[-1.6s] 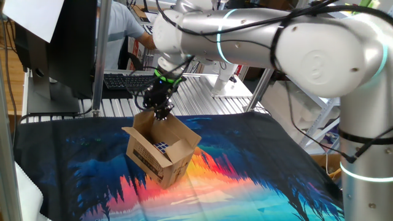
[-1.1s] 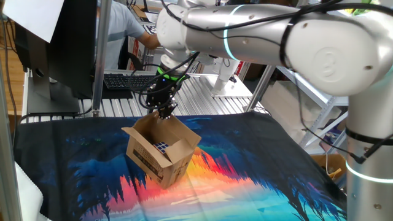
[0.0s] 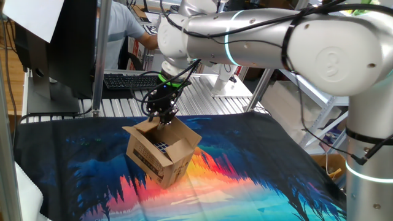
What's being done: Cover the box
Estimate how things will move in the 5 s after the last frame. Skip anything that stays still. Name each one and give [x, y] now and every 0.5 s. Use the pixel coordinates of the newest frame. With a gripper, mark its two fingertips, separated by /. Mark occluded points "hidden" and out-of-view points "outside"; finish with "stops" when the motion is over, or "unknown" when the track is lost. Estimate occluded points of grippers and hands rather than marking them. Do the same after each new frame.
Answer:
cardboard box: [161, 152] [161, 151] [160, 150] [159, 150] [159, 149] [158, 147] [158, 145] stops
gripper: [150, 122]/[157, 128] [149, 123]/[156, 129] [147, 121]/[157, 131] [146, 122]/[156, 132] [146, 122]/[156, 132] [145, 124]/[154, 134] [146, 123]/[155, 133] [151, 116]/[161, 126] [155, 109]/[163, 119] [164, 101]/[168, 110] [166, 101]/[170, 111]

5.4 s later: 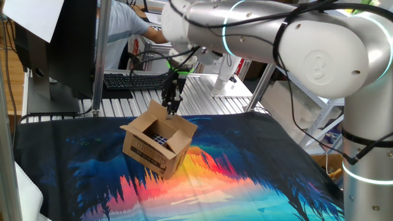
gripper: [164, 107]/[168, 117] [163, 110]/[166, 120] [160, 116]/[164, 126] [159, 114]/[163, 123] [161, 114]/[166, 123] [160, 111]/[165, 119] [159, 116]/[164, 125] [157, 118]/[161, 127] [153, 125]/[157, 135] [153, 125]/[157, 135] [155, 120]/[159, 129]

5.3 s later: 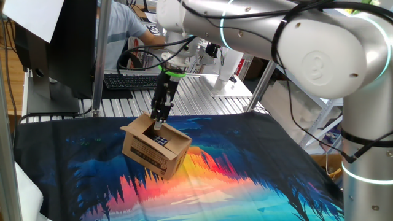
gripper: [153, 119]/[156, 128] [152, 121]/[155, 131] [149, 120]/[155, 130] [150, 120]/[158, 132] [148, 118]/[160, 132] [148, 119]/[160, 132] [151, 119]/[157, 132] [153, 123]/[152, 136] [151, 127]/[147, 138] [148, 124]/[144, 134] [147, 127]/[142, 139]

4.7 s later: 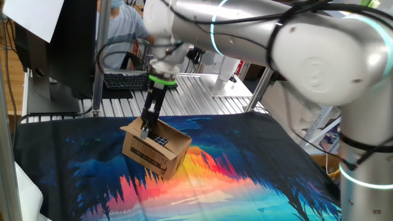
gripper: [147, 126]/[143, 136] [146, 126]/[141, 139] [145, 128]/[140, 142] [141, 130]/[138, 144] [148, 124]/[146, 137] [149, 125]/[147, 135] [149, 124]/[148, 135] [153, 122]/[151, 133] [153, 119]/[152, 131] [158, 116]/[157, 127] [157, 113]/[156, 128]

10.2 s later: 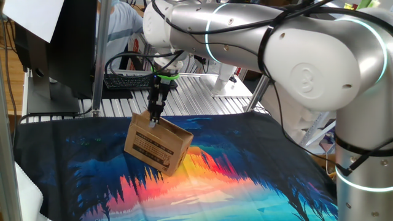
gripper: [151, 111]/[151, 125] [151, 111]/[150, 125] [155, 114]/[153, 127] [157, 118]/[157, 127] [157, 117]/[157, 128] [159, 120]/[159, 129] [159, 121]/[158, 128] [162, 117]/[161, 128] stops

